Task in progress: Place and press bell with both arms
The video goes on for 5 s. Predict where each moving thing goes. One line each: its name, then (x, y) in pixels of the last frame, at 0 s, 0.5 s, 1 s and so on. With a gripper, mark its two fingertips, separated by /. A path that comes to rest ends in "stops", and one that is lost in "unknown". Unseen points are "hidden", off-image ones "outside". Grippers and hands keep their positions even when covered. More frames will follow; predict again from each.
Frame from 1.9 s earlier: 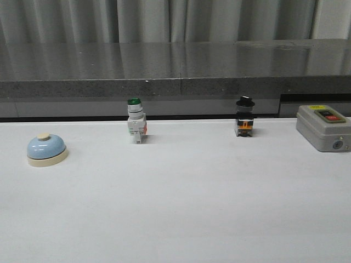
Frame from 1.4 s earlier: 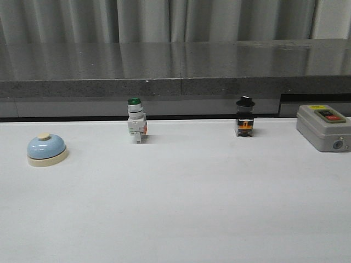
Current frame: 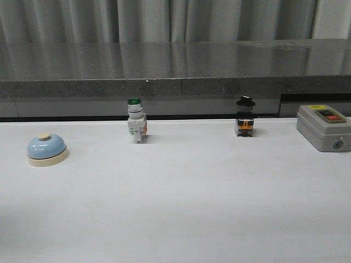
blue bell with cream base: (48, 150) (48, 150) (48, 150) (48, 149) (49, 145) (50, 141) (87, 116) (145, 129) (190, 144) (188, 160) (187, 170)
robot's left gripper: outside outside/(23, 85) (25, 128)/(56, 126) (31, 139)/(62, 137) (33, 158)/(63, 156) (36, 157)/(61, 156) (77, 96)/(101, 95) (148, 102)/(173, 105) (177, 153)/(203, 161) (175, 160)/(202, 169) (177, 156)/(205, 165)

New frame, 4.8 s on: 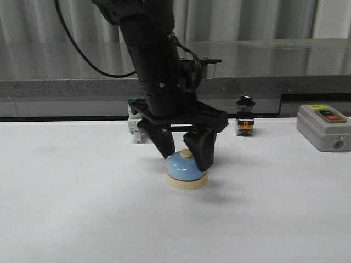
robot's left gripper: (174, 159)/(204, 169) (189, 137)/(197, 139) (137, 67)/(137, 67) (48, 37)/(48, 36) outside outside outside outside outside outside outside

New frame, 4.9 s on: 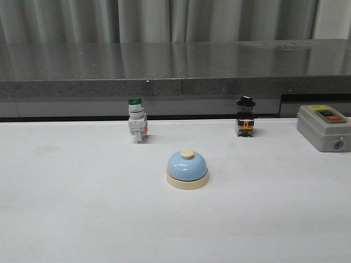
robot's right gripper: outside outside outside outside outside outside (348, 85)/(348, 85) (217, 108)/(217, 108) (183, 143)/(183, 143) (189, 153)/(189, 153) (222, 90)/(222, 90)

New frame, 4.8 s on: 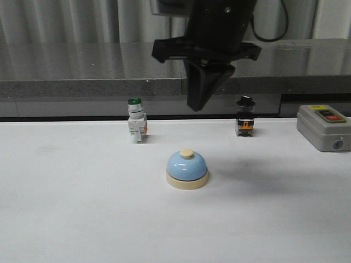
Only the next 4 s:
robot's right gripper: (193, 110)/(193, 110) (287, 83)/(287, 83) outside outside outside outside outside outside outside

